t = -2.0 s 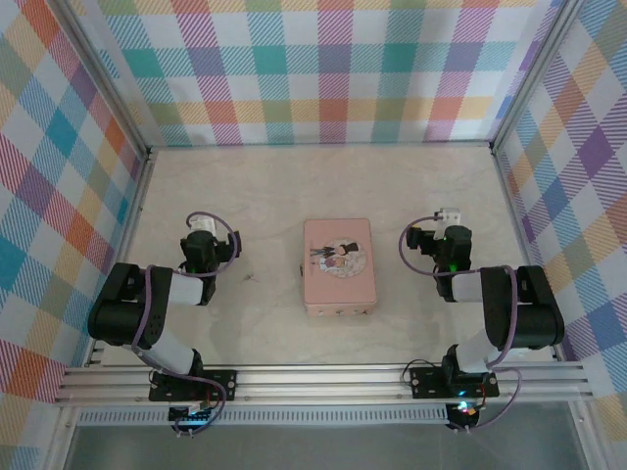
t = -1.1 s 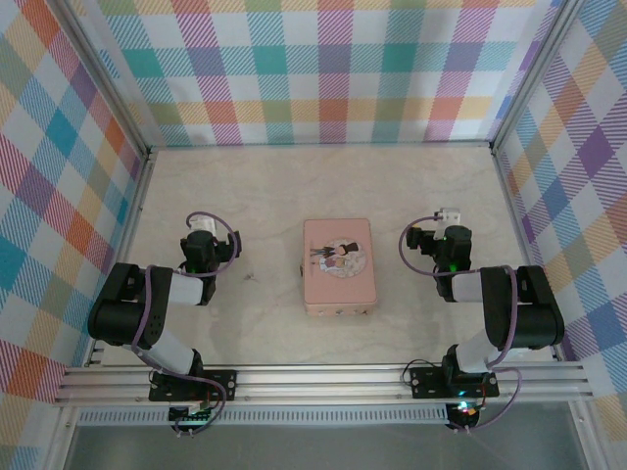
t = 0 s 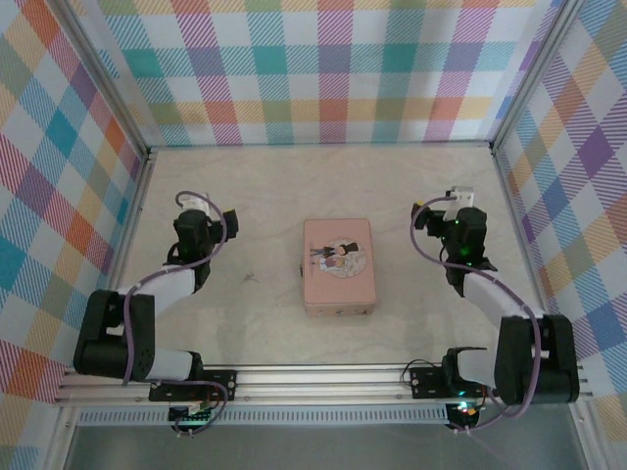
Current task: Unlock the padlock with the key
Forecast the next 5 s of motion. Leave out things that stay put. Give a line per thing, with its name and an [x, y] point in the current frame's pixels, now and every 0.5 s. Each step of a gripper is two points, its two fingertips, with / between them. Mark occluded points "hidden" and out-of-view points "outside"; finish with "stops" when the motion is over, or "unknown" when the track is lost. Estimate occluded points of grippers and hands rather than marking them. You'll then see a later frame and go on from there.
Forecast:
pink tin box: [339, 266] [339, 266] [339, 266] [339, 266] [333, 255] [326, 243] [324, 235] [329, 233] stops
small blue padlock: [302, 270] [302, 270] [302, 270] [302, 270] [307, 269] [313, 269] [319, 267] [326, 265] [334, 262] stops
robot's left gripper: [192, 217]/[226, 212] [239, 189]/[264, 181] [314, 195]/[333, 194] [326, 215]/[342, 215] [307, 226]/[322, 225] [281, 228]/[297, 225] [294, 231]/[309, 226] [295, 232]/[312, 226] [293, 227]/[314, 219] [264, 216]/[293, 205] [239, 229]/[261, 214]
robot's right gripper: [422, 203]/[456, 205] [403, 218]/[426, 231] [363, 284]/[383, 291] [347, 315]/[367, 322] [351, 278]/[371, 288] [348, 243]/[362, 250] [363, 208]/[377, 215] [364, 204]/[378, 211] [363, 206]/[379, 215] [360, 206]/[381, 216] [364, 205]/[386, 210]

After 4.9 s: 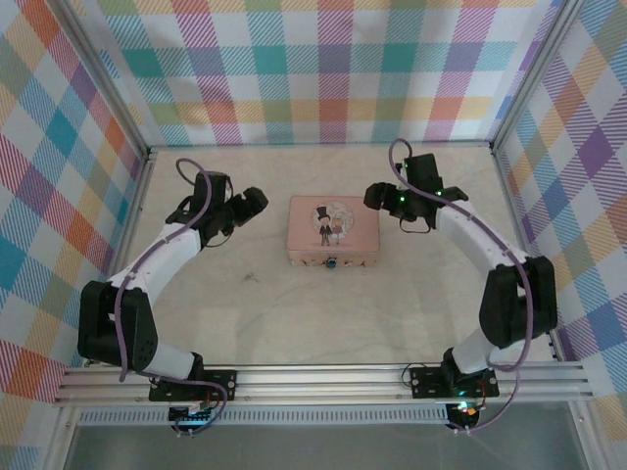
small silver keys on a ring: [251, 278] [251, 278] [252, 279] [253, 279] hidden hidden hidden [302, 197] [308, 196] stops
robot's left gripper: [241, 218]/[262, 202] [242, 262]/[259, 255] [244, 276]/[259, 270] [247, 279]/[255, 276] [250, 274]/[250, 274] [262, 237]/[262, 237] [286, 218]/[287, 218] [301, 193]/[301, 192] [308, 191]/[308, 190] stops
robot's right gripper: [368, 199]/[389, 207] [345, 238]/[367, 238] [345, 244]/[367, 244] [346, 245]/[368, 245] [348, 247]/[370, 248] [346, 240]/[366, 240] [341, 225]/[358, 223] [330, 219]/[340, 216] [321, 211]/[327, 212] [315, 203]/[320, 204] [311, 198]/[313, 200]

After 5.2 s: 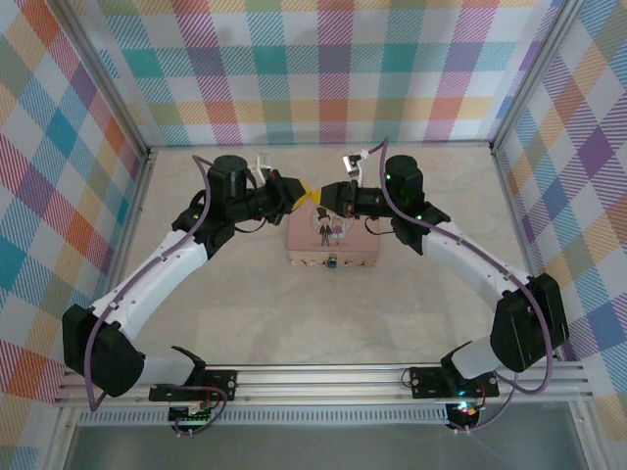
small silver keys on a ring: [312, 196] [313, 195] [324, 221] [325, 228] [325, 231] [324, 231] [328, 221] [329, 210] [330, 199] [330, 191] [328, 190]
robot's left gripper: [310, 191]/[310, 191] [300, 200]/[308, 189] [291, 199]/[304, 191] [312, 217]/[318, 215] [321, 226]/[326, 224] [323, 225]/[323, 225] [326, 219]/[326, 219] [322, 201]/[322, 201] [328, 193]/[328, 193] [327, 190]/[327, 190] [325, 186]/[325, 186]
robot's right gripper: [311, 197]/[312, 198] [318, 198]/[318, 198] [328, 219]/[329, 219] [330, 226]/[330, 226] [328, 229]/[328, 229] [328, 229]/[328, 229] [333, 213]/[335, 214] [338, 203]/[342, 206] [335, 190]/[337, 191] [335, 185]/[336, 186] [336, 181]/[336, 182]

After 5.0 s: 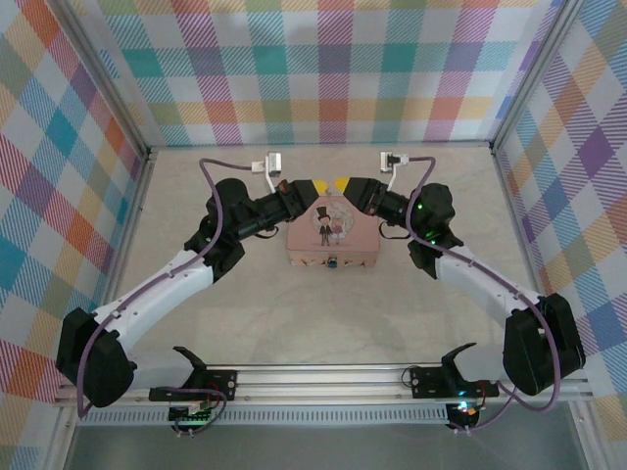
small silver keys on a ring: [328, 190] [325, 190] [324, 189] [322, 192] [323, 197] [326, 204] [329, 214] [329, 214] [329, 207] [329, 199] [329, 194]
robot's left gripper: [325, 186]/[325, 186] [321, 186]/[321, 186] [321, 186]/[321, 186] [322, 187]/[322, 187] [303, 189]/[311, 183] [321, 205]/[324, 204] [329, 212]/[329, 212] [329, 213]/[329, 213] [329, 206]/[330, 206] [326, 195]/[326, 195] [328, 193]/[328, 193]
robot's right gripper: [336, 181]/[336, 182] [338, 183]/[339, 183] [330, 179]/[330, 179] [328, 179]/[328, 179] [337, 179]/[337, 179] [332, 200]/[332, 200] [332, 201]/[332, 201] [332, 204]/[332, 204] [335, 198]/[335, 198] [337, 190]/[337, 189] [331, 188]/[331, 187]

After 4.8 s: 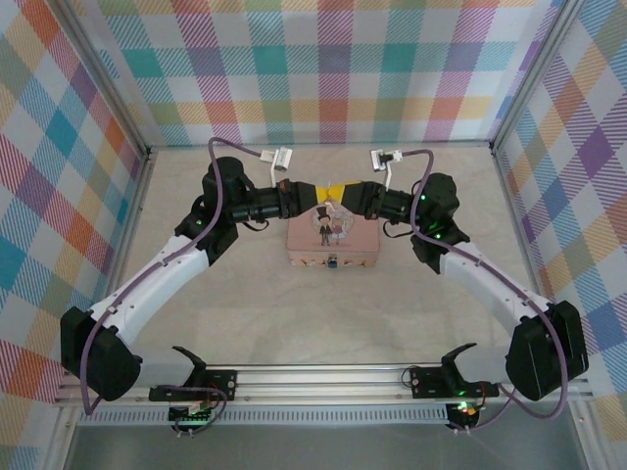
small silver keys on a ring: [329, 195] [329, 194] [328, 194] [328, 192] [328, 191] [352, 171] [345, 152] [341, 148] hidden hidden hidden
robot's left gripper: [328, 195]/[328, 195] [328, 193]/[328, 193] [327, 193]/[327, 192] [326, 191]/[326, 191] [315, 188]/[321, 184] [280, 192]/[291, 183] [292, 159]/[307, 149] [318, 154]/[336, 148] [318, 151]/[329, 146] [324, 147]/[324, 147] [318, 154]/[318, 154]
robot's right gripper: [331, 190]/[331, 189] [332, 188]/[332, 187] [332, 187]/[333, 187] [330, 188]/[330, 188] [326, 193]/[326, 193] [354, 169]/[355, 168] [347, 155]/[348, 154] [337, 153]/[338, 152] [327, 159]/[328, 158] [324, 160]/[325, 159] [334, 169]/[348, 159]

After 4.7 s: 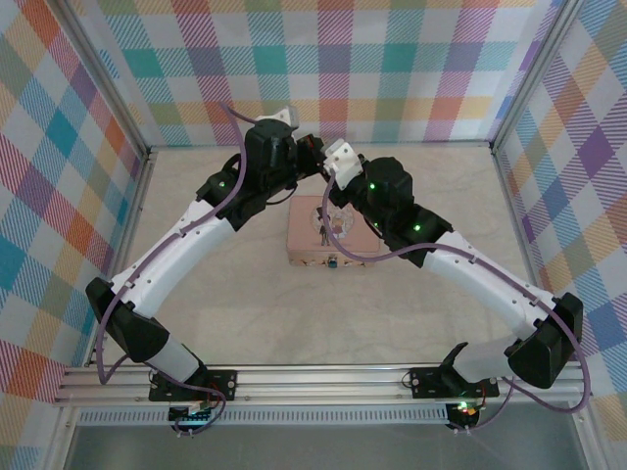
small silver keys on a ring: hidden hidden [321, 201] [330, 200] [335, 200] [339, 200] [339, 200] [338, 202] [337, 204] hidden hidden
robot's left gripper: [324, 147]/[324, 147] [310, 165]/[310, 165] [320, 192]/[320, 192] [332, 192]/[332, 192] [343, 192]/[343, 192] [342, 190]/[342, 190] [342, 190]/[342, 190] [342, 190]/[342, 190] [340, 189]/[341, 189] [321, 188]/[332, 184] [275, 229]/[304, 218]
robot's right gripper: [323, 161]/[327, 158] [361, 175]/[379, 165] [370, 205]/[387, 209] [363, 200]/[366, 206] [346, 199]/[345, 201] [344, 200]/[343, 201] [344, 199]/[343, 200] [342, 201]/[341, 202] [341, 202]/[340, 202] [344, 203]/[344, 204] [387, 198]/[388, 198]

